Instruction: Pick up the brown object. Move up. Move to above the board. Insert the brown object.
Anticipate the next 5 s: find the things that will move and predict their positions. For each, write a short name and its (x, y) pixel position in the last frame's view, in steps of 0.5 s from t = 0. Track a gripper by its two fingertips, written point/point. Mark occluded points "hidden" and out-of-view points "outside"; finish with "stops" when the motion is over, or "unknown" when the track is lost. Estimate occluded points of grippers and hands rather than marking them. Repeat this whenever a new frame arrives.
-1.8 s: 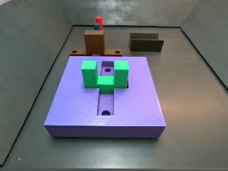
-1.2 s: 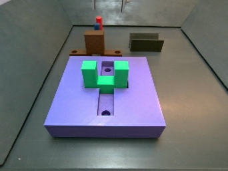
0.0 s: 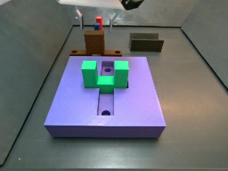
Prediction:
brown T-shaped block: (95, 47) (95, 47) (95, 47) (94, 47) (93, 46) (92, 46) (92, 45) (92, 45) (90, 36) (87, 7) hidden
gripper: (109, 31)/(83, 29) (106, 35)/(80, 33) (104, 38)/(78, 36) (104, 41)/(79, 39) (103, 43)/(79, 41) (97, 42)/(86, 41) (97, 41)/(86, 41) (98, 41)/(86, 40) (97, 34)/(85, 34) outside outside

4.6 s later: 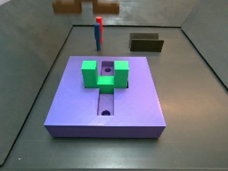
brown T-shaped block: (86, 1) hidden hidden hidden (112, 0) (110, 2) (109, 10) (108, 23) (116, 35) (112, 44) (108, 53)
gripper: outside outside outside outside outside outside outside (110, 3)/outside (116, 17)/(113, 9) (109, 34)/(109, 25) (107, 43)/(107, 34)

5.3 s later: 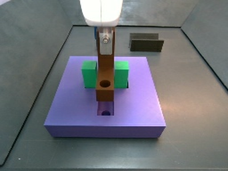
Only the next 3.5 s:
brown T-shaped block: (106, 58) (105, 64) (103, 71) (103, 75) (103, 77) (103, 77) (105, 77) (107, 79)
gripper: (106, 47)/(107, 39) (104, 53)/(106, 43) (104, 60)/(106, 51) (103, 64)/(105, 54) (104, 66)/(106, 56) (104, 66)/(105, 56) (105, 66)/(106, 56) (107, 67)/(108, 58)

